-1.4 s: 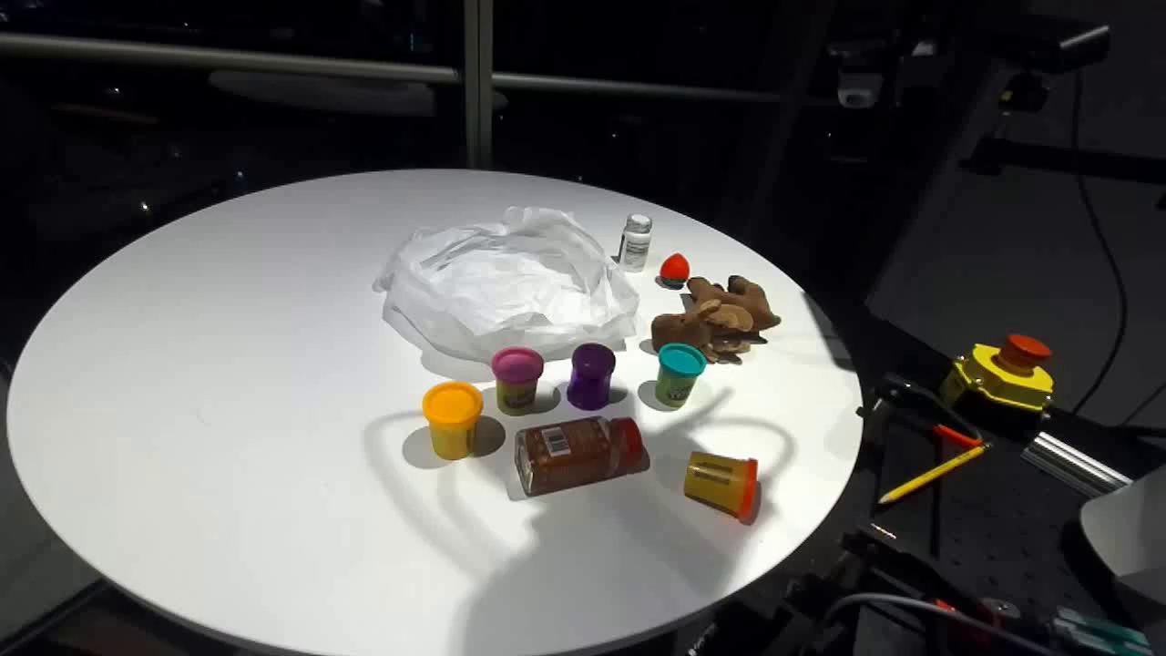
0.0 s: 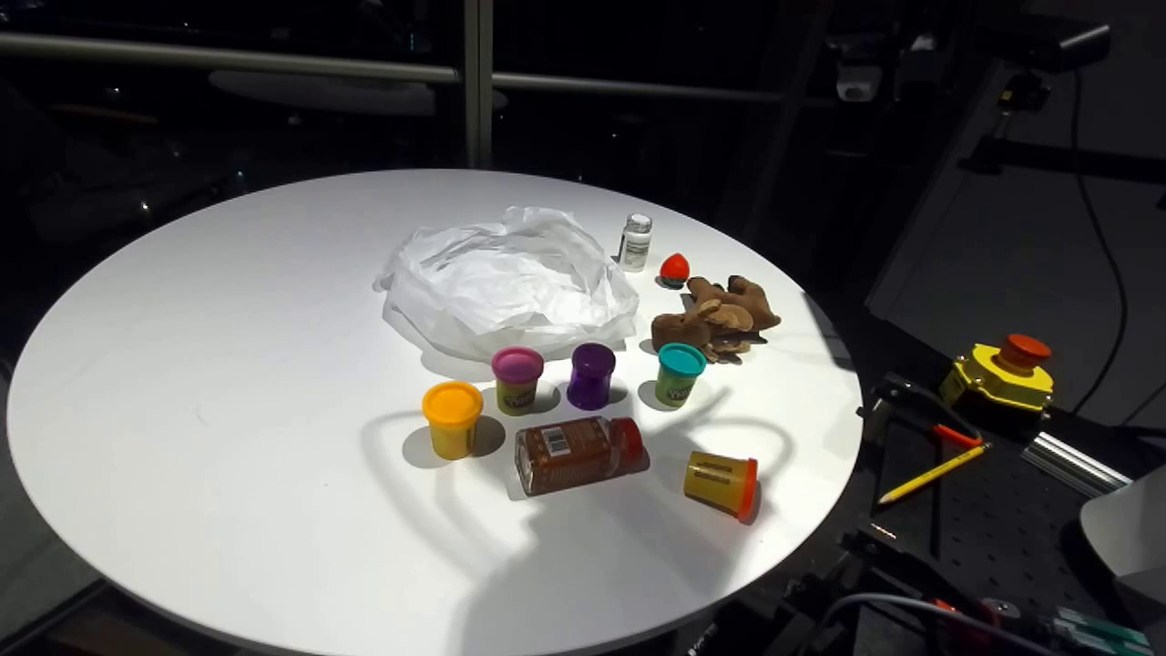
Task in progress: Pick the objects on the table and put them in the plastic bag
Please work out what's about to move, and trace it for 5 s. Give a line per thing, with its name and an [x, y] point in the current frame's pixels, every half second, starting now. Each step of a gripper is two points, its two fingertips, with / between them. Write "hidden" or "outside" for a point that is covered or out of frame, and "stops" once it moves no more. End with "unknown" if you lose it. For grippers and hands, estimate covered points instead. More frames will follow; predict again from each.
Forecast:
play-dough tub with teal lid: [678, 374] [678, 374] [678, 374] [678, 374] [678, 374] [678, 374] [681, 369] [669, 340] [610, 250] [563, 200] [562, 223]
gripper: [893, 162]/[848, 155] [862, 190]/[813, 195] [792, 229]/[741, 244] [753, 277]/[707, 294] [727, 326]/[687, 349] [707, 348]/[668, 375] [694, 362]/[669, 379] [683, 342]/[658, 354] [624, 252]/[591, 261] [567, 186]/[534, 187] [578, 231]/[549, 233]

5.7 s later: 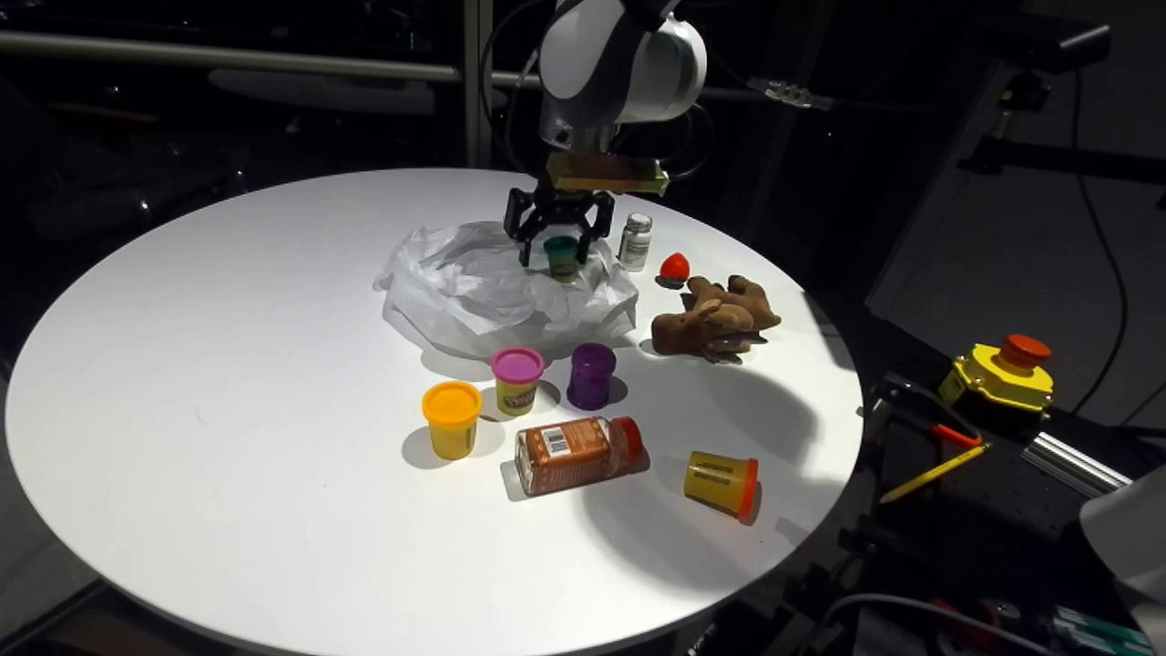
gripper: [580, 261]/[529, 264] [647, 284]/[588, 301] [729, 245]/[670, 261] [750, 216]/[696, 223] [730, 175]/[679, 179] [702, 166]/[653, 165] [705, 177]/[659, 175] [702, 177]/[656, 175] [702, 177]/[656, 175] [692, 198]/[646, 198] [675, 228]/[630, 233]

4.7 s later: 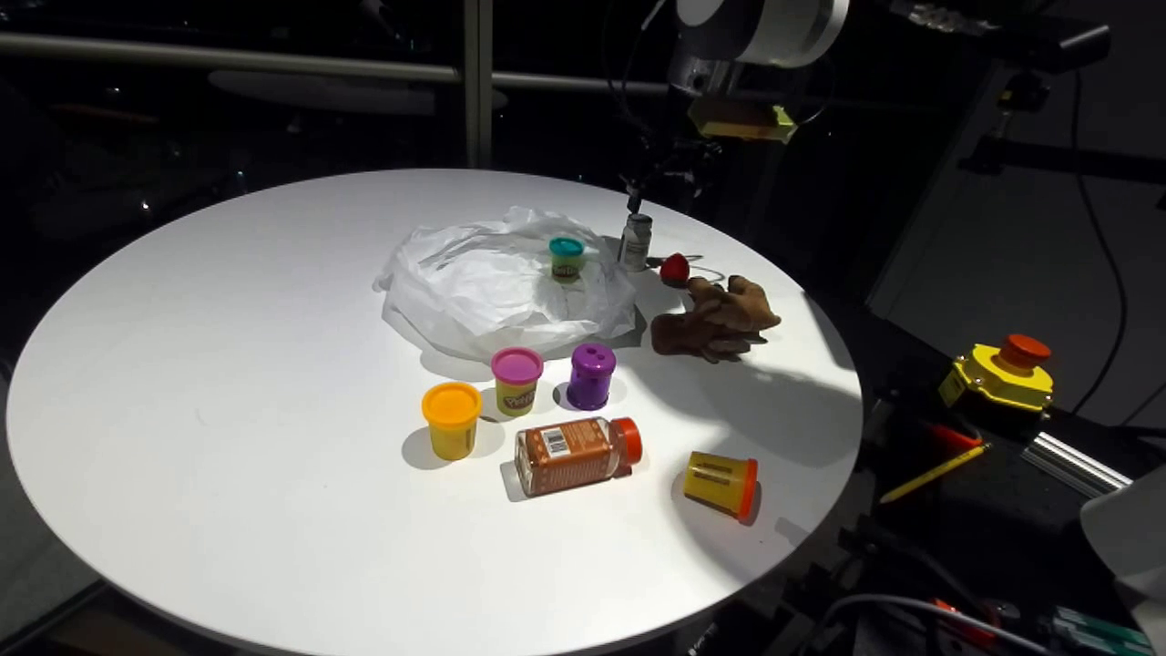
small white bottle: [634, 242] [638, 242] [650, 237] [607, 205] [563, 173] [519, 248] [511, 248] stops
gripper: [682, 209]/[636, 211] [675, 235]/[634, 240] [669, 235]/[645, 238] [655, 190]/[630, 193] [583, 171]/[553, 173] [539, 249]/[509, 255] [530, 250]/[497, 257] [562, 205]/[506, 213] [645, 188]/[595, 199] [707, 243]/[662, 258] [716, 256]/[672, 270]

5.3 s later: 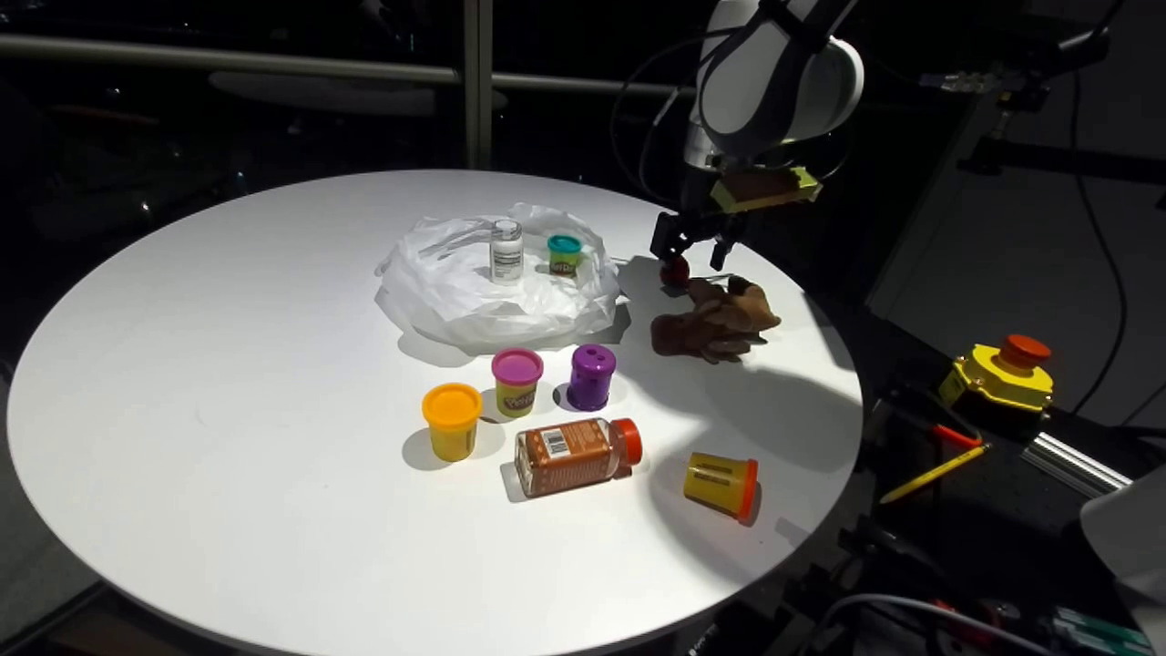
red toy strawberry: [674, 270] [674, 270] [672, 269] [670, 267] [669, 266] [669, 251] [658, 228] [596, 225] [578, 292] stops
gripper: [715, 267]/[670, 279] [700, 285]/[676, 290] [693, 276]/[673, 280] [701, 267]/[658, 277] [684, 269]/[650, 277] [687, 266]/[667, 271] [664, 240]/[642, 245] [603, 240]/[579, 246] [591, 293]/[558, 302] [587, 225]/[530, 233] [615, 194]/[551, 203]

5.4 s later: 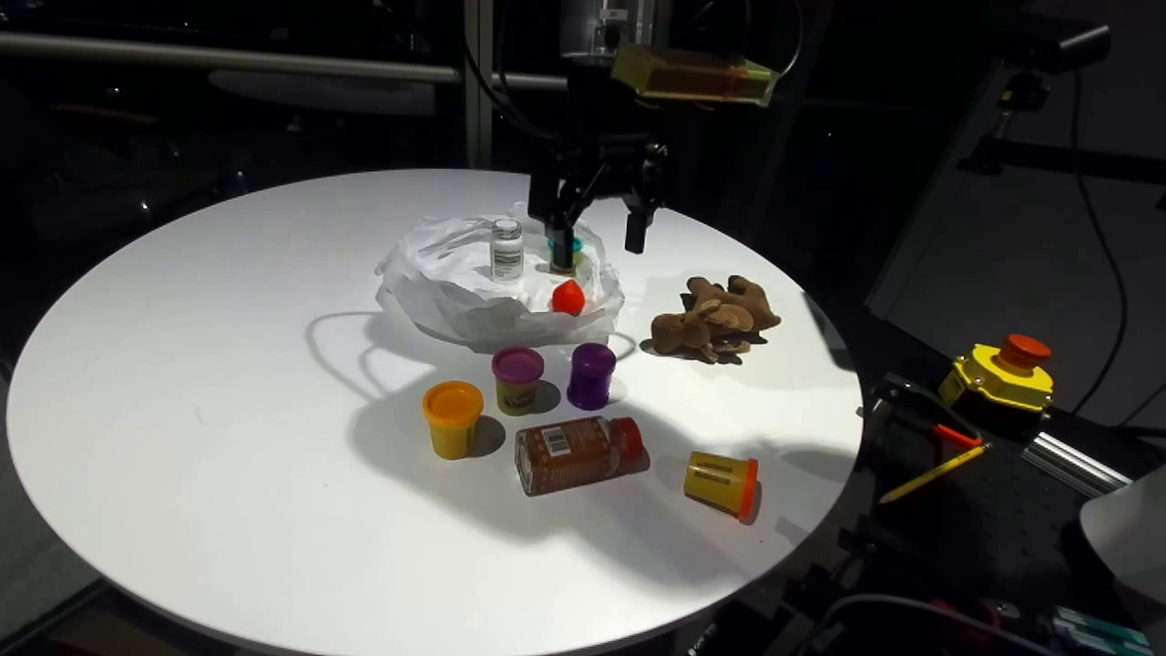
purple plastic shaker: [590, 375] [590, 375] [591, 375] [600, 371] [599, 339] [570, 273] [537, 264] [536, 276] [535, 287] [534, 295] hidden
gripper: [633, 252]/[568, 267] [643, 329]/[584, 355] [638, 353]/[583, 382] [632, 359]/[588, 384] [616, 350]/[589, 364] [580, 252]/[548, 261] [555, 284]/[524, 293] [550, 287]/[505, 299] [539, 211]/[474, 217] [544, 247]/[468, 261] [565, 321]/[488, 345]

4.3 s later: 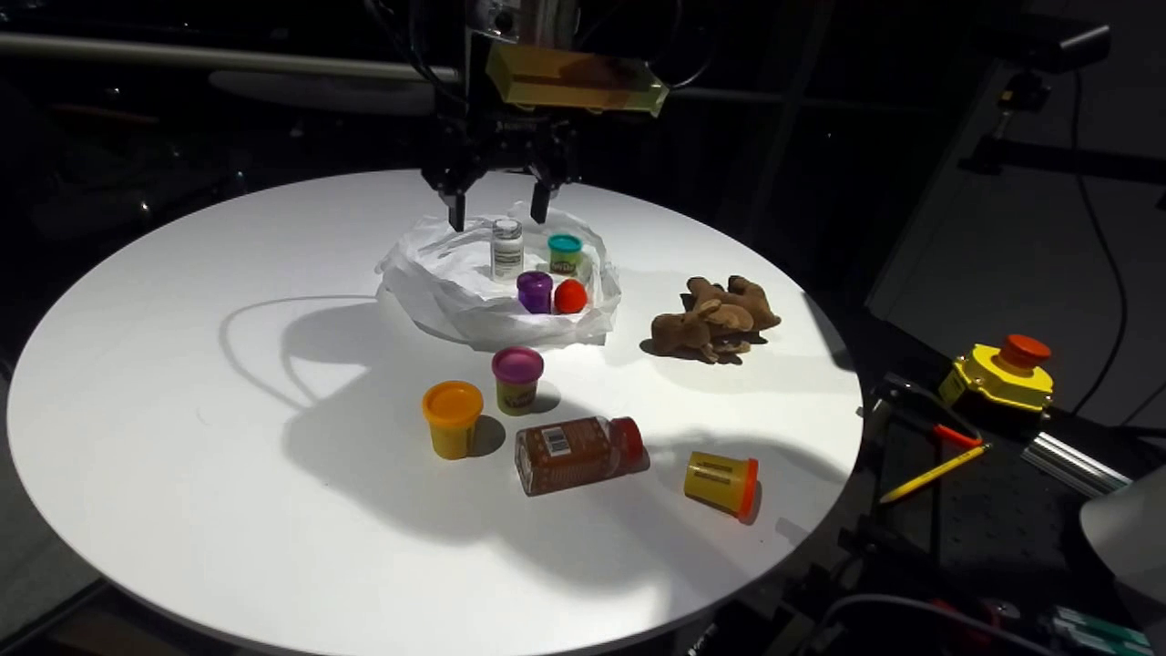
play-dough tub with pink lid: [517, 379] [517, 379] [517, 379] [519, 374] [530, 352] [521, 230] [556, 242] [553, 255] [551, 268] stops
gripper: [535, 217]/[461, 226] [563, 303]/[486, 326] [563, 341]/[486, 365] [562, 368]/[496, 390] [548, 360]/[512, 371] [539, 229]/[502, 234] [572, 248]/[541, 252] [565, 270]/[532, 272] [556, 190]/[490, 187] [507, 206]/[422, 213] [492, 323]/[397, 354]

